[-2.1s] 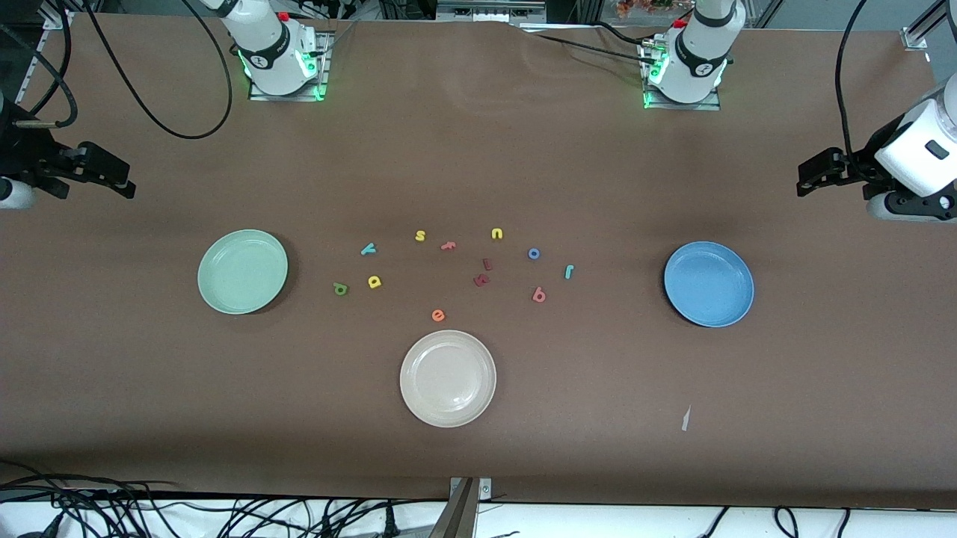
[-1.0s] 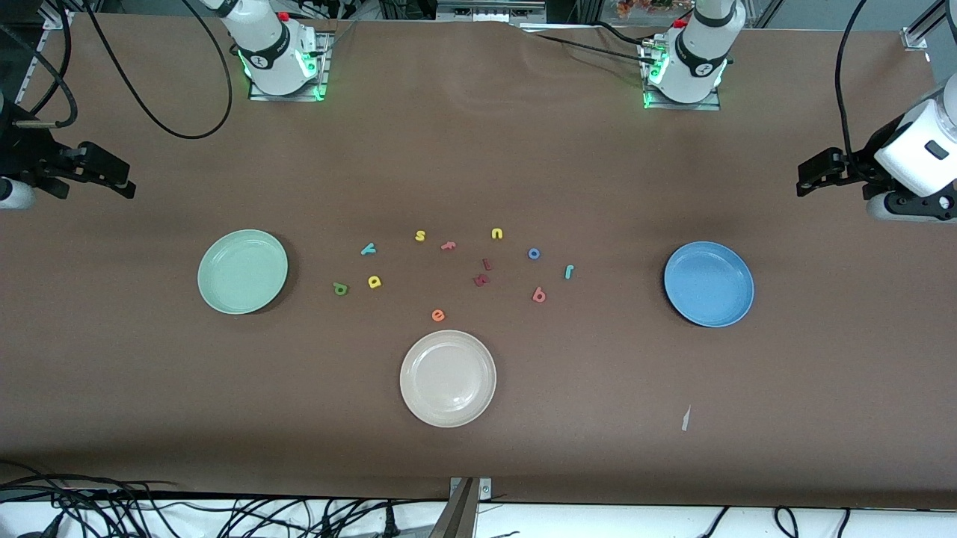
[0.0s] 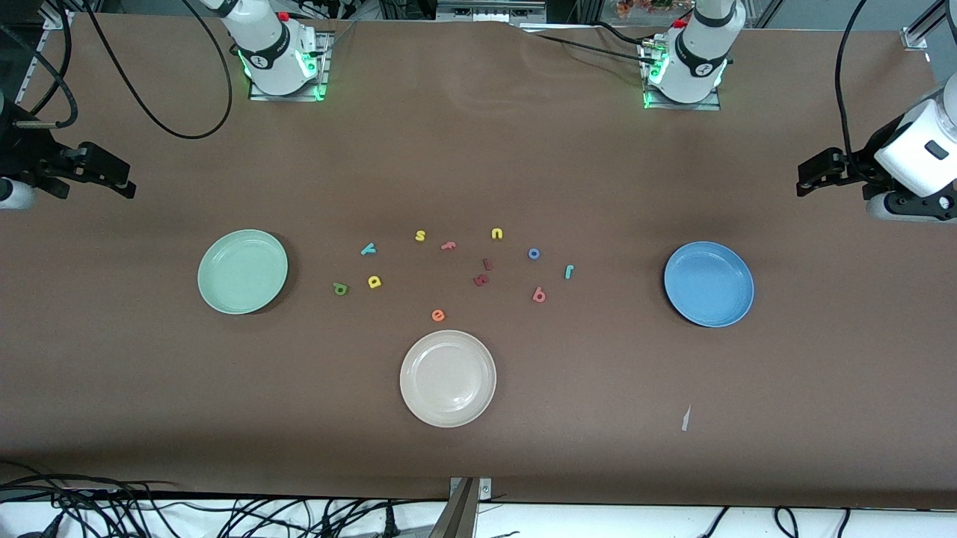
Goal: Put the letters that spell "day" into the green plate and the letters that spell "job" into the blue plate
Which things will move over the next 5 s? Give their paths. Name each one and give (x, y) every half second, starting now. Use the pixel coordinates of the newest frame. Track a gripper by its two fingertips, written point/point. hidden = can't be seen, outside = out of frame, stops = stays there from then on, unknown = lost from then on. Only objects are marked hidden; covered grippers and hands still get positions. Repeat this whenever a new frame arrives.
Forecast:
robot's left gripper: (799, 190)/(859, 193) (799, 190)/(859, 193) (799, 190)/(859, 193) (799, 190)/(859, 193) (799, 190)/(859, 193) (799, 190)/(859, 193) (799, 190)/(859, 193) (799, 190)/(859, 193) (785, 195)/(844, 198) (681, 227)/(730, 237) (583, 251)/(627, 261)
robot's right gripper: (71, 194)/(131, 193) (71, 194)/(131, 193) (73, 194)/(133, 194) (75, 194)/(135, 194) (77, 194)/(136, 194) (78, 194)/(137, 194) (76, 194)/(134, 194) (78, 194)/(136, 194) (95, 200)/(151, 199) (161, 230)/(211, 227) (250, 271)/(293, 279)

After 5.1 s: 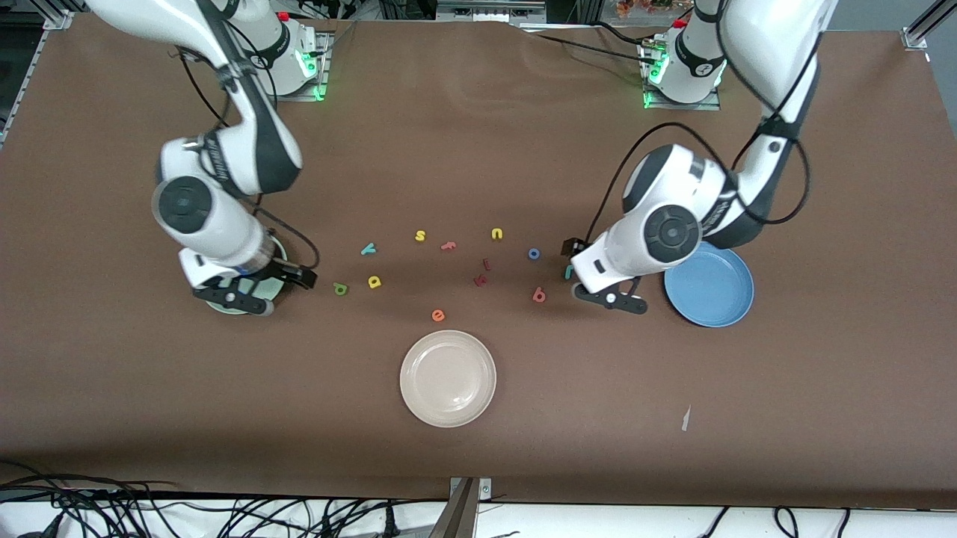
green letter d: (339, 288) (339, 288) hidden hidden hidden hidden hidden hidden hidden (247, 273) (247, 273)
teal letter j: (568, 272) hidden hidden hidden hidden hidden hidden hidden hidden (695, 284) (695, 284)
robot's left gripper: (573, 255)/(615, 266) (553, 268)/(591, 280) (551, 268)/(585, 279) (558, 267)/(579, 274) (563, 269)/(569, 271) (586, 276)/(593, 278) (669, 283)/(675, 285) (700, 278)/(714, 288) (622, 270)/(661, 286) (539, 255)/(578, 263) (523, 251)/(560, 255)
robot's right gripper: (262, 273)/(304, 284) (305, 286)/(335, 311) (340, 278)/(356, 308) (337, 280)/(350, 308) (341, 292)/(345, 301) (316, 289)/(321, 298) (256, 278)/(264, 286) (240, 272)/(251, 280) (251, 263)/(280, 287) (318, 264)/(342, 291) (353, 268)/(374, 295)

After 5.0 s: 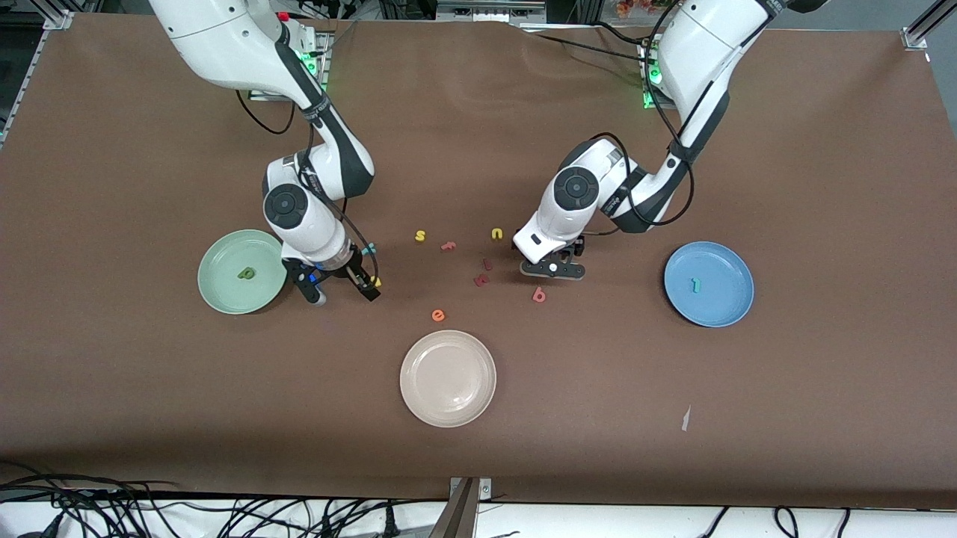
yellow letter a: (374, 281) hidden hidden hidden hidden hidden (260, 265) stops
robot's left gripper: (522, 251)/(559, 255) (517, 249)/(547, 251) (517, 253)/(542, 255) (525, 256)/(539, 257) (527, 256)/(538, 257) (543, 261)/(554, 261) (623, 282)/(635, 285) (694, 286)/(707, 294) (669, 287)/(703, 310) (585, 281)/(623, 297) (530, 282)/(569, 292)
robot's right gripper: (354, 268)/(374, 295) (365, 270)/(382, 291) (372, 275)/(383, 288) (369, 282)/(376, 290) (289, 266)/(299, 274) (245, 261)/(255, 266) (255, 261)/(266, 266) (248, 243)/(281, 259) (321, 230)/(349, 255) (354, 237)/(375, 264) (366, 241)/(376, 254)

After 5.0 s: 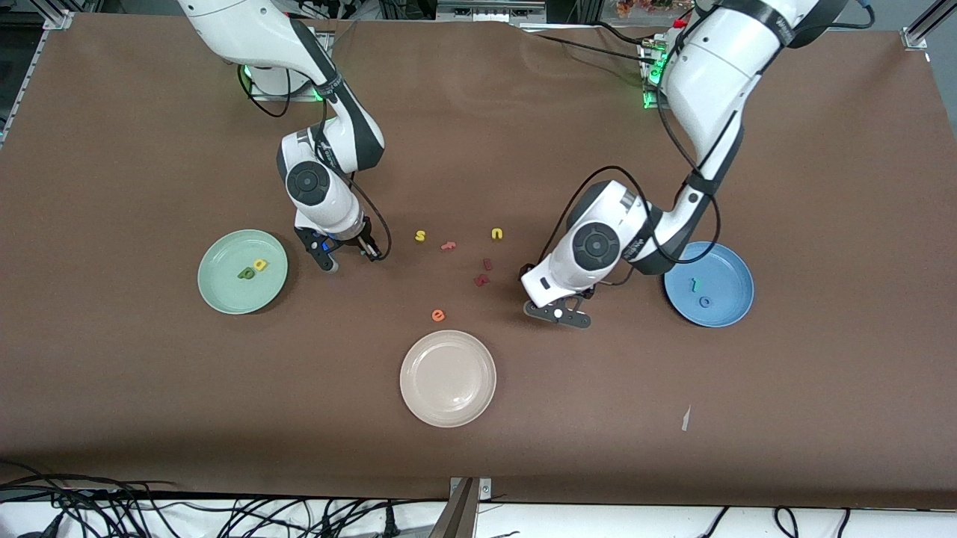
robot's left gripper: (530, 282)/(568, 292) (522, 293)/(558, 301) (522, 295)/(551, 301) (528, 296)/(547, 301) (533, 300)/(544, 303) (604, 305)/(616, 309) (695, 289)/(706, 295) (695, 282)/(711, 291) (724, 269)/(763, 289) (750, 258)/(798, 271) (803, 225)/(860, 231)
robot's right gripper: (366, 241)/(376, 254) (369, 246)/(375, 253) (309, 239)/(317, 246) (230, 248)/(239, 252) (230, 253)/(242, 257) (212, 247)/(245, 258) (173, 237)/(216, 244) (148, 231)/(203, 232) (112, 188)/(170, 187) (116, 204)/(173, 203) (62, 164)/(123, 164)

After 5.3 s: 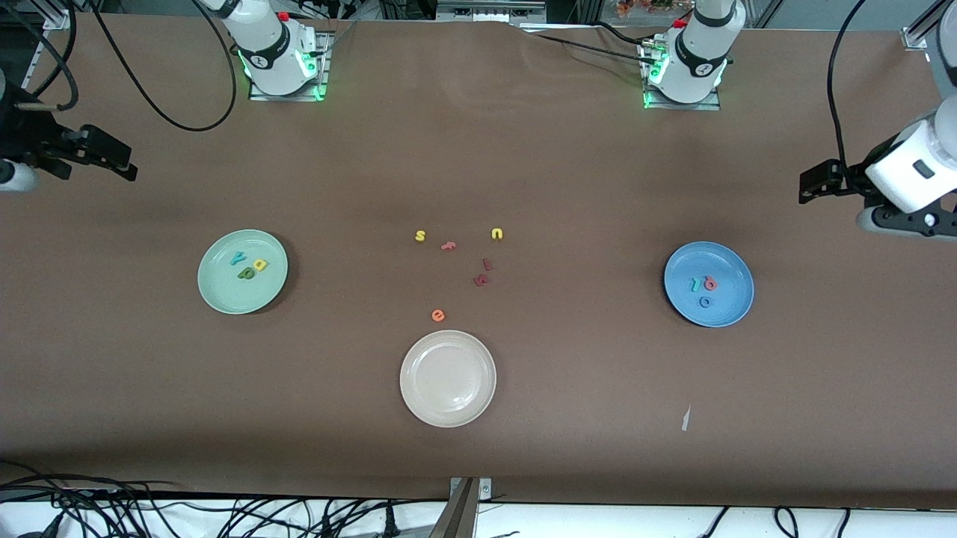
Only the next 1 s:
robot's right gripper: (73, 175)/(133, 176) (82, 188)/(140, 189) (90, 194)/(148, 194)

